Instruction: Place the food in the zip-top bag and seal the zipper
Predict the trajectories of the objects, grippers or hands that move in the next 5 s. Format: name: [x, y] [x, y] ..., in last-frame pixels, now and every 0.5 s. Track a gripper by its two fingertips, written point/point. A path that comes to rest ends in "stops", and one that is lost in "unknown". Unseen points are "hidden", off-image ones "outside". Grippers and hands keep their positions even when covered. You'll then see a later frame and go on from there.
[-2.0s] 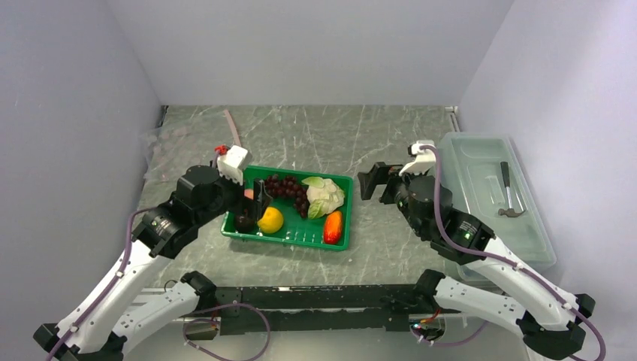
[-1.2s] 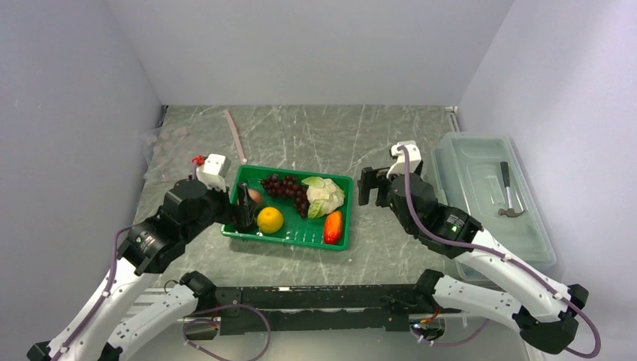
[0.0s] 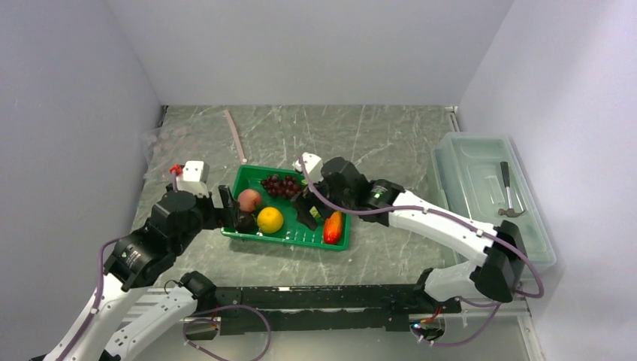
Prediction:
green plastic tray: [289, 207] [289, 207] [289, 207] [289, 207] [296, 207] [310, 205] [335, 204] [361, 204] [371, 207] stops
white cauliflower with green leaves: [323, 196] [323, 196] [323, 196] [323, 196] [331, 198] [345, 200] [370, 206] [391, 219] [392, 230] stops
bunch of dark red grapes: [288, 192] [288, 192] [288, 192] [288, 192] [296, 191] [312, 187] [343, 186] [373, 188] [384, 193] stops
yellow-orange citrus fruit: [270, 220] [270, 220] [270, 220] [270, 220] hidden hidden [314, 195] [340, 191] [349, 192] stops
pink peach: [250, 200] [250, 200] [250, 200] [250, 200] [258, 196] [274, 187] [315, 167] [353, 163] [368, 166] stops
dark purple plum: [245, 222] [245, 222] [245, 222] [245, 222] [250, 217] [260, 208] [288, 182] [323, 173] [336, 173] [340, 174] hidden
red-orange mango: [333, 227] [333, 227] [333, 227] [333, 227] [338, 230] [346, 235] [358, 241] [370, 245] [367, 249] stops
robot's right gripper: [298, 220]/[314, 198] [283, 245]/[294, 226] [280, 253]/[287, 237] [283, 246]/[287, 237] [284, 243]/[286, 239] [294, 236]/[297, 233] [307, 221]/[310, 219] [327, 214]/[331, 213] [332, 209]/[336, 209] [329, 205]/[342, 205] [321, 188]/[341, 188]

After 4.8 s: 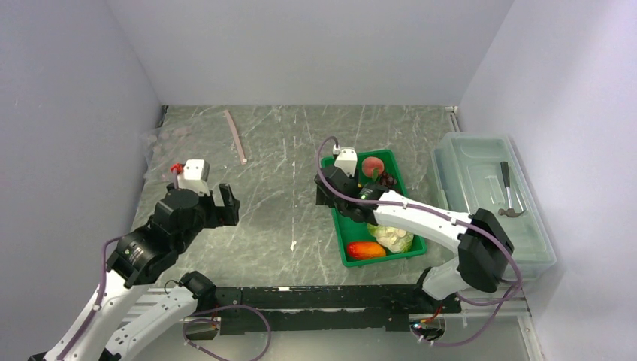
robot's left gripper: [206, 201]/[239, 201] [210, 191]/[244, 191] [207, 165]/[239, 163] [208, 147]/[233, 145] [222, 138]/[244, 138] [222, 140]/[242, 141] [219, 137]/[239, 139] [220, 138]/[240, 139] [223, 136]/[242, 139] [219, 135]/[238, 138] [215, 140]/[231, 144]
robot's right gripper: [322, 192]/[341, 192] [323, 184]/[345, 183] [336, 190]/[359, 188] [342, 198]/[364, 195] [339, 208]/[361, 204] [334, 211]/[355, 206] stops

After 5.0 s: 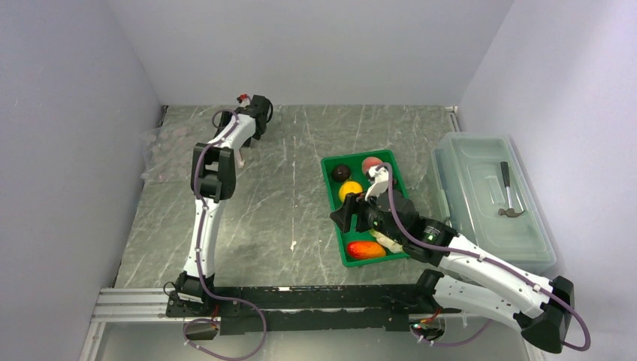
clear zip-top bag with pink zipper: [192, 149] [190, 149] [188, 149] [197, 141] [214, 130] [231, 135] [250, 155] [255, 175] [256, 192] [254, 202] [255, 204]
robot's left gripper: [214, 140]/[230, 145] [210, 137]/[221, 140] [213, 140]/[213, 140] [211, 130]/[211, 130] [216, 113]/[216, 113] [214, 106]/[214, 106] [237, 143]/[237, 143] [251, 168]/[251, 168] [263, 181]/[263, 181] [271, 188]/[271, 188] [272, 192]/[272, 192]
robot's right gripper: [332, 214]/[351, 208] [331, 216]/[351, 210] [331, 217]/[350, 211] [329, 218]/[348, 213] [326, 219]/[345, 214] [325, 218]/[343, 212] [325, 214]/[341, 210] [330, 206]/[331, 206] [330, 200]/[330, 200] [315, 197]/[315, 197] [300, 190]/[300, 190]

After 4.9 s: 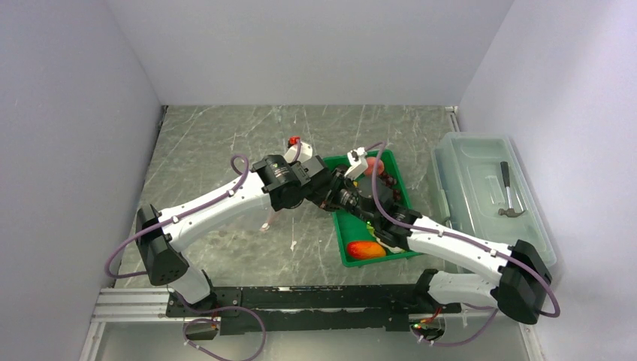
clear zip-top bag with pink zipper: [255, 203] [257, 207] [263, 211] [263, 209] [251, 205] [259, 208] [266, 210] [267, 210] [265, 209] [259, 201] [256, 197]
robot's left gripper: [272, 192]/[272, 192] [276, 196]/[276, 196] [282, 197]/[282, 197] [282, 193]/[282, 193] [278, 186]/[278, 186] [274, 192]/[274, 192] [271, 195]/[271, 195] [270, 194]/[270, 194] [270, 192]/[270, 192] [262, 182]/[262, 182] [261, 177]/[261, 177]
robot's right gripper: [301, 190]/[301, 190] [290, 187]/[290, 187] [277, 191]/[286, 195] [270, 194]/[288, 203] [266, 194]/[283, 203] [268, 199]/[287, 207] [274, 196]/[293, 202] [283, 197]/[302, 201] [309, 200]/[331, 201] [337, 205]/[365, 207] [360, 205]/[391, 210]

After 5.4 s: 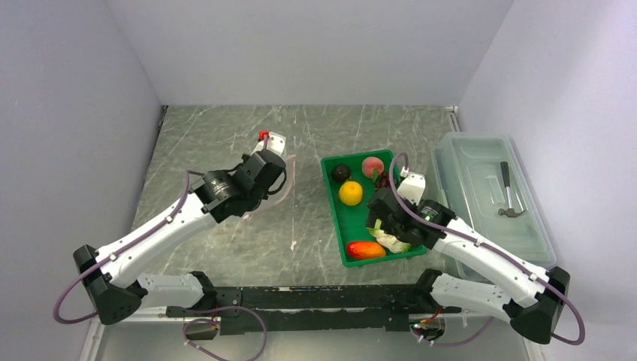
white cauliflower with green leaves: [391, 231] [392, 233] [394, 234] [394, 234] [394, 235] [392, 233] [386, 225] [364, 206] [338, 185] [315, 170] [302, 165]
robot's right gripper: [376, 217]/[407, 225] [376, 224]/[407, 232] [379, 225]/[408, 231] [377, 226]/[406, 231] [387, 228]/[397, 229] [391, 227]/[396, 228] [387, 219]/[395, 221] [366, 201]/[375, 203] [337, 184]/[346, 186] [315, 170]/[323, 173] [299, 171]/[305, 173]

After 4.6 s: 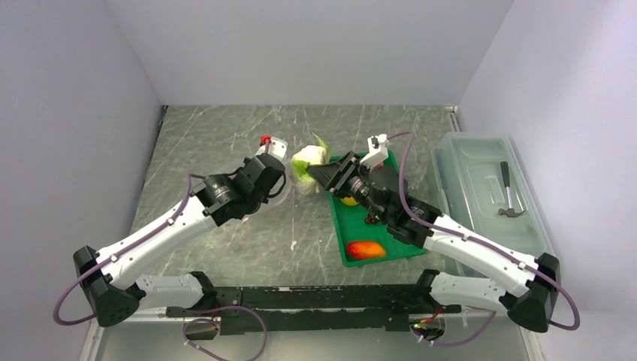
white cauliflower with green leaves: [311, 167] [300, 165] [292, 166] [282, 177] [277, 186] [269, 192] [262, 194] [259, 195] [257, 197] [255, 197] [261, 192]
robot's right gripper: [309, 169]/[316, 171] [298, 170]/[303, 172] [293, 172]/[297, 175] [279, 184]/[283, 187] [276, 191]/[282, 194] [267, 197]/[274, 199] [255, 201]/[264, 201] [258, 200]/[268, 198] [256, 208]/[265, 204] [252, 211]/[272, 203] [260, 201]/[280, 193]

